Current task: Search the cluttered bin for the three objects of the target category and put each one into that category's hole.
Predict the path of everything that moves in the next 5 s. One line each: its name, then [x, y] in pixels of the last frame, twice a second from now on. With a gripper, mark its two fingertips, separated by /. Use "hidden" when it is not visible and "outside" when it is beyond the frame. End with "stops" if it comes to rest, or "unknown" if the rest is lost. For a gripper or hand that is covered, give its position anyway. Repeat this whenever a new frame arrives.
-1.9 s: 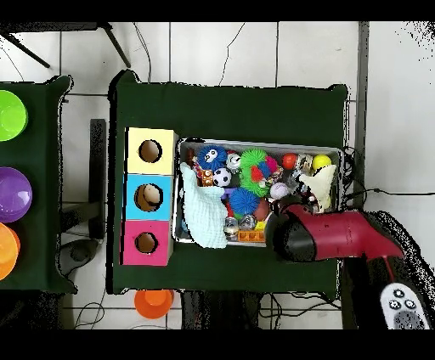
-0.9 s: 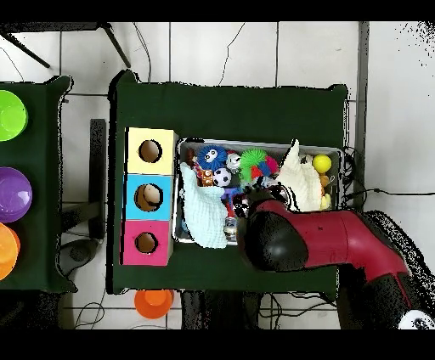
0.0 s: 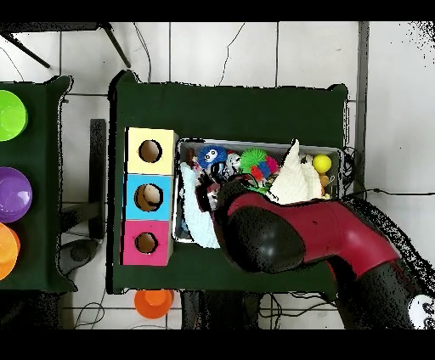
small blue and white packet: [217, 169] [192, 165] [163, 167] [145, 172] [146, 181] [146, 186] [146, 190] [145, 192] [145, 194] [146, 194] [150, 194]
gripper: [208, 173]/[210, 172] [177, 170]/[179, 170] [142, 172]/[144, 171] [136, 180]/[138, 180] [142, 185]/[144, 185] [142, 188]/[143, 188] [142, 193]/[143, 192] [141, 198]/[143, 198] [142, 199]/[143, 199] [142, 198]/[143, 197] [133, 204]/[147, 196]

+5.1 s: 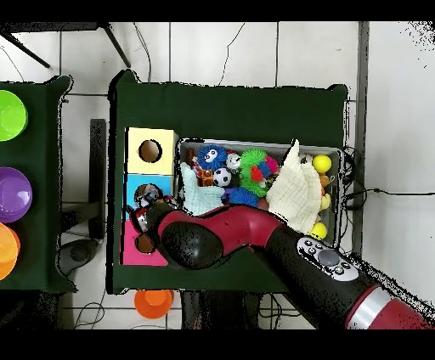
gripper: [133, 204]/[147, 197] [131, 210]/[145, 203] [140, 212]/[153, 204] [172, 221]/[185, 213] [191, 206]/[204, 198] [210, 191]/[223, 184] [242, 182]/[256, 175] [270, 184]/[285, 179] [257, 193]/[271, 188] [240, 203]/[253, 197] [231, 215]/[242, 208]

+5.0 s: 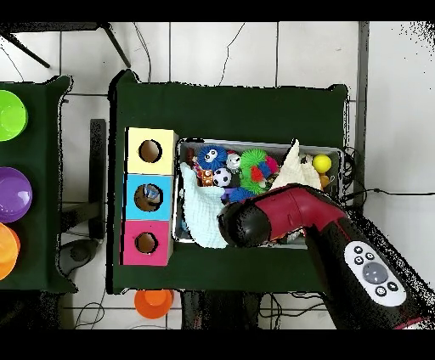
gripper: [231, 215]/[242, 208] [234, 221]/[246, 213] [234, 222]/[245, 215] [230, 228]/[241, 220] [230, 232]/[240, 223] [231, 238]/[241, 230] [237, 244]/[247, 235] [240, 240]/[250, 232] [243, 235]/[252, 227] [242, 231]/[252, 223] [239, 230]/[249, 222]

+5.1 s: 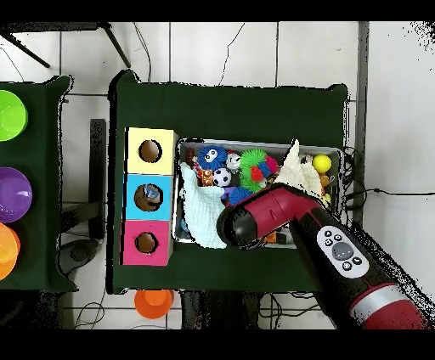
orange toy brick: [265, 236] [265, 236] [267, 236] [271, 237] [275, 238] [280, 237] [282, 237] [301, 240] [304, 245] [297, 243] [298, 239]
gripper: [239, 229]/[249, 221] [242, 230]/[252, 221] [244, 231]/[253, 222] [249, 233]/[258, 225] [255, 233]/[264, 225] [265, 233]/[274, 225] [271, 234]/[279, 226] [284, 234]/[294, 227] [289, 229]/[299, 223] [283, 219]/[295, 213] [283, 218]/[294, 212]

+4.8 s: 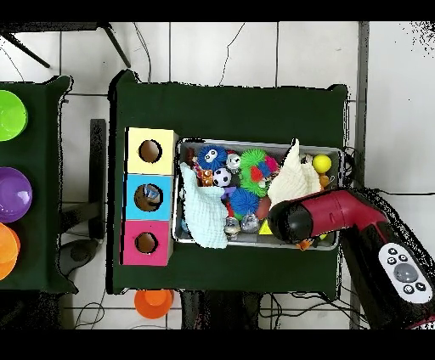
gripper: [283, 218]/[295, 212] [282, 217]/[293, 211] [270, 217]/[282, 211] [261, 217]/[272, 212] [254, 219]/[266, 214] [247, 225]/[258, 219] [250, 228]/[261, 223] [254, 224]/[264, 217] [248, 222]/[259, 216] [245, 222]/[255, 215] [244, 222]/[255, 216]

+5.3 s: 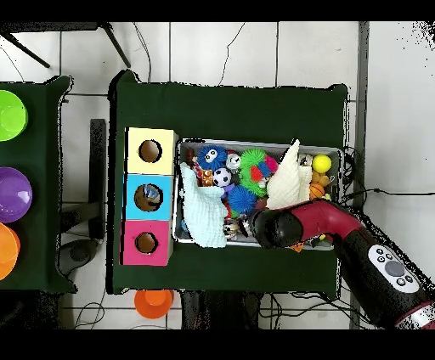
shiny silver toy: [230, 228] [227, 228] [223, 228] [219, 228] [219, 229] [222, 229] [225, 229] stops
gripper: [241, 222]/[252, 216] [236, 221]/[247, 216] [232, 220]/[243, 214] [228, 222]/[238, 216] [227, 223]/[237, 216] [232, 220]/[242, 213] [236, 217]/[246, 210] [238, 221]/[247, 213] [239, 223]/[248, 215] [241, 223]/[250, 215] [244, 224]/[252, 215]

